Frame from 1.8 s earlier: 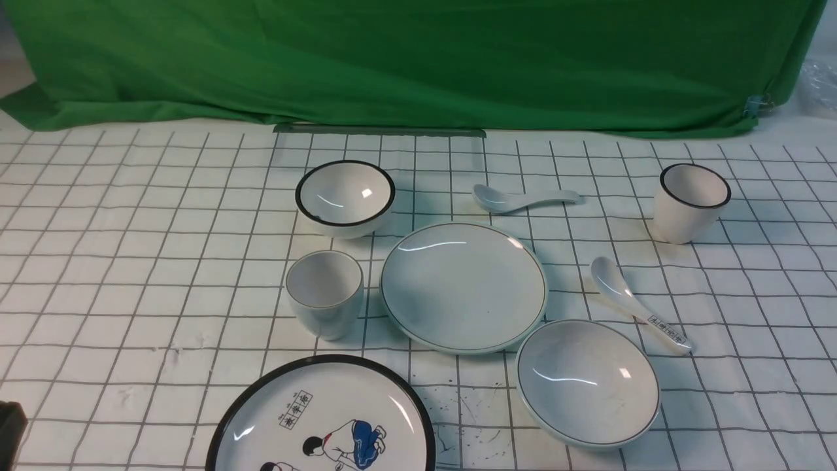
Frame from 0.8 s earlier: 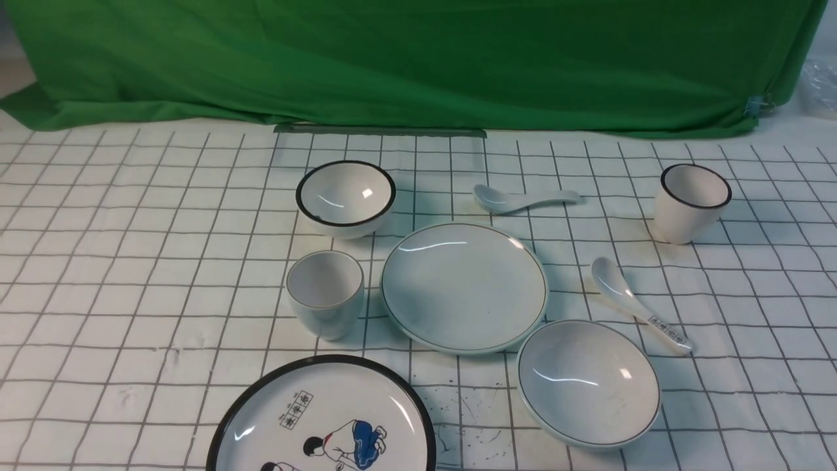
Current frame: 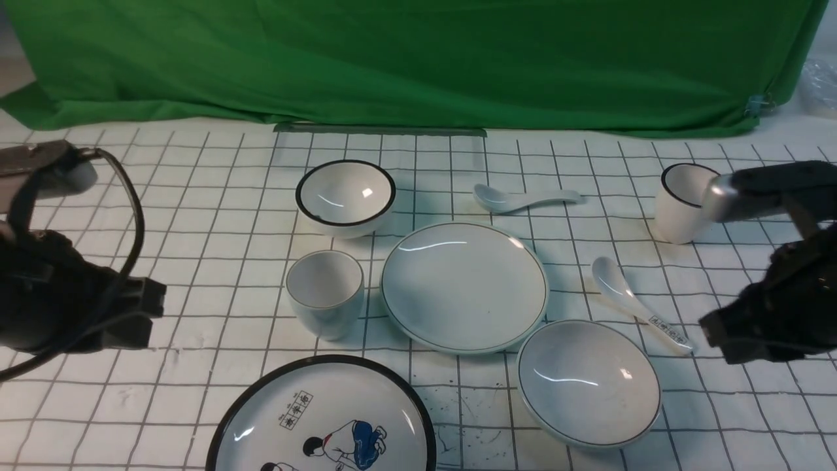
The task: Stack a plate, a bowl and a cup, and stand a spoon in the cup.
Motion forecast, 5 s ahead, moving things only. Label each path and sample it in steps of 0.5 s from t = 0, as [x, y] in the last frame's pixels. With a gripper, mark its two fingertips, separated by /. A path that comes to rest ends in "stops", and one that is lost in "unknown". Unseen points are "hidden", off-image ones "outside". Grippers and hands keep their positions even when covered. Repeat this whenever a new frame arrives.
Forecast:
pale shallow bowl: [588, 383] [567, 331] [532, 243] [466, 272] stops
pale thin-rimmed cup: [324, 294] [324, 294] [324, 294] [324, 294] [324, 294] [336, 290] [395, 269] [454, 247] [459, 252] [465, 257] [468, 260]
robot's left gripper: [136, 328]/[137, 328] [136, 328]/[137, 328] [140, 313]/[140, 313] [150, 305]/[151, 305] [296, 263]/[299, 264] [288, 269]/[340, 278] [329, 239]/[333, 240] [427, 241]/[431, 241] [420, 246]/[448, 248] [421, 167]/[462, 169] [417, 90]/[447, 91]
robot's right gripper: [699, 299]/[705, 298] [600, 333]/[638, 329] [561, 194]/[568, 194] [486, 230]/[493, 229] [528, 186]/[552, 179] [673, 74]/[701, 64] [671, 77]/[699, 67] [661, 65]/[689, 55] [608, 83]/[649, 68] [525, 165]/[548, 139] [508, 189]/[526, 162]

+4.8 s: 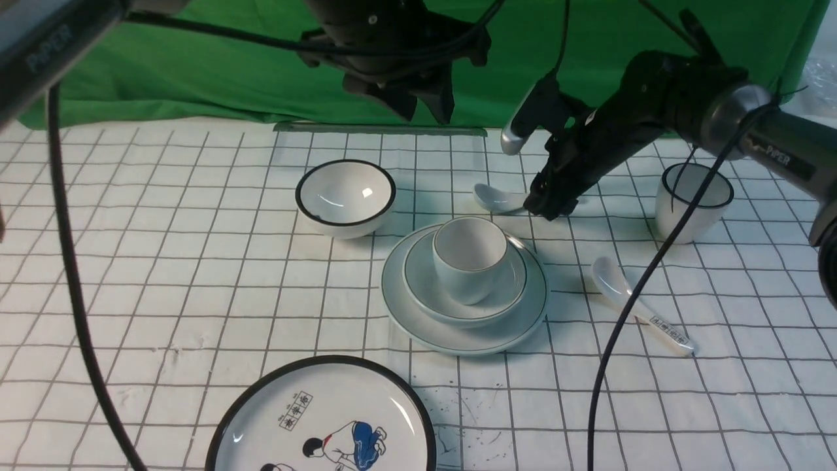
plain pale ceramic spoon: [524, 199] [526, 196] [585, 113] [524, 225] [506, 253] [492, 264] stops
robot's left gripper: [417, 112]/[447, 113] [420, 72]/[452, 71] outside [270, 186]/[271, 186] [276, 178]/[277, 178] [281, 175]/[283, 175] [278, 173]/[279, 173] [209, 239]/[210, 239] [98, 325]/[99, 326] [83, 320]/[84, 320] outside
robot's right gripper: [513, 180]/[532, 151] [515, 183]/[519, 179] [563, 97]/[569, 93] [490, 230]/[496, 226] [484, 229]/[490, 225] [479, 224]/[490, 216] outside outside outside outside outside

